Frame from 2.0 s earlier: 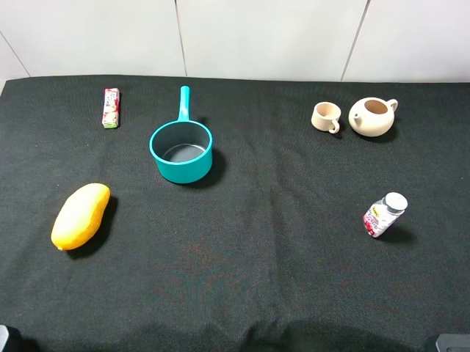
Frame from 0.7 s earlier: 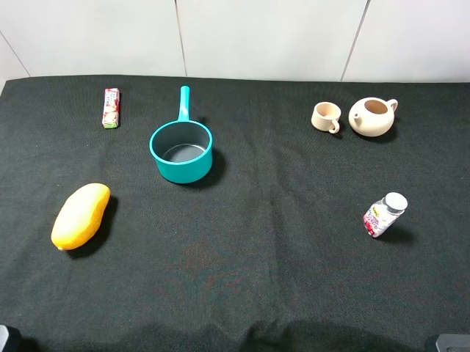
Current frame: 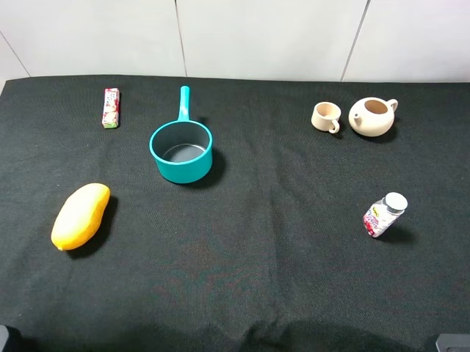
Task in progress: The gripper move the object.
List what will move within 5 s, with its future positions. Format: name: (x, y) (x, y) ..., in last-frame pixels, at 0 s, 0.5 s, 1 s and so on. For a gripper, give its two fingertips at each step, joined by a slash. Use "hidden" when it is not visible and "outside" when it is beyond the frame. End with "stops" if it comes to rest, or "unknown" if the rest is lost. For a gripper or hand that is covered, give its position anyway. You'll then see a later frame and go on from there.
yellow mango: (81, 216) (81, 216) (81, 216) (81, 216) (81, 216) (81, 216) (81, 216) (80, 216) (77, 216) (75, 215) (68, 212)
black robot gripper: outside outside (25, 188)/(0, 176) (47, 194)/(5, 175) (74, 206)/(28, 186) (94, 219)/(46, 197) (101, 227)/(56, 206) (101, 226)/(59, 207) (98, 224)/(61, 206) (94, 222)/(61, 205) (91, 219)/(53, 201)

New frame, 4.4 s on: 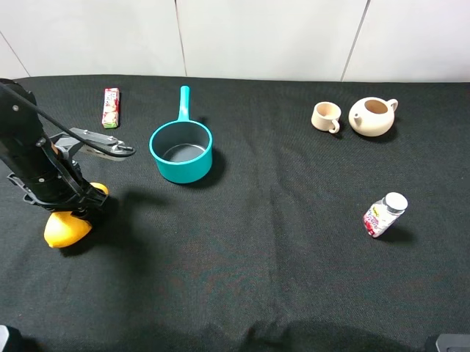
yellow mango: (76, 216) (68, 212) (61, 209) (54, 205) (47, 178) (42, 151) (83, 135) (125, 119) (166, 103) (211, 108) (250, 122)
black robot gripper: (95, 222)/(62, 205) (91, 219)/(54, 202) (87, 217)/(47, 198) (84, 213)/(39, 193) (79, 187)/(32, 166) (76, 162)/(27, 139) (114, 148)/(68, 125) (153, 134)/(108, 111) (192, 120)/(148, 98) (235, 126)/(194, 102) (272, 139)/(235, 114)

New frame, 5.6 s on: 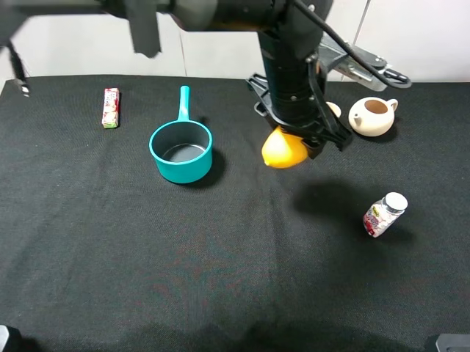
yellow mango: (294, 141) (313, 159) (327, 177) (330, 189) (334, 195) (337, 195) (339, 196) stops
black robot gripper: (314, 156)/(281, 131) (332, 174)/(299, 149) (346, 190)/(314, 166) (349, 200)/(317, 177) (353, 206)/(320, 183) (356, 207)/(318, 182) (359, 207)/(317, 181) (360, 207)/(315, 179) (358, 206)/(313, 176) (357, 205)/(311, 173) (359, 192)/(312, 157)

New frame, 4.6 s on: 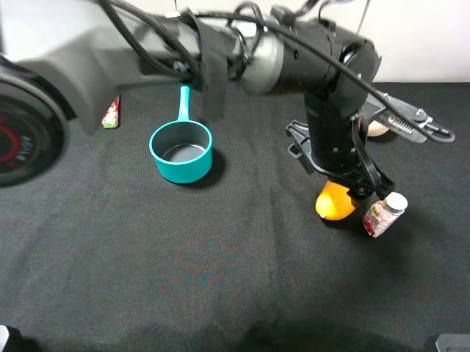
black robot gripper: (356, 205)/(311, 172) (360, 188)/(312, 153) (364, 172)/(314, 134) (372, 127)/(317, 83) (341, 113)/(289, 63) (293, 113)/(257, 58) (228, 128)/(205, 73) (137, 174)/(114, 119) outside outside outside

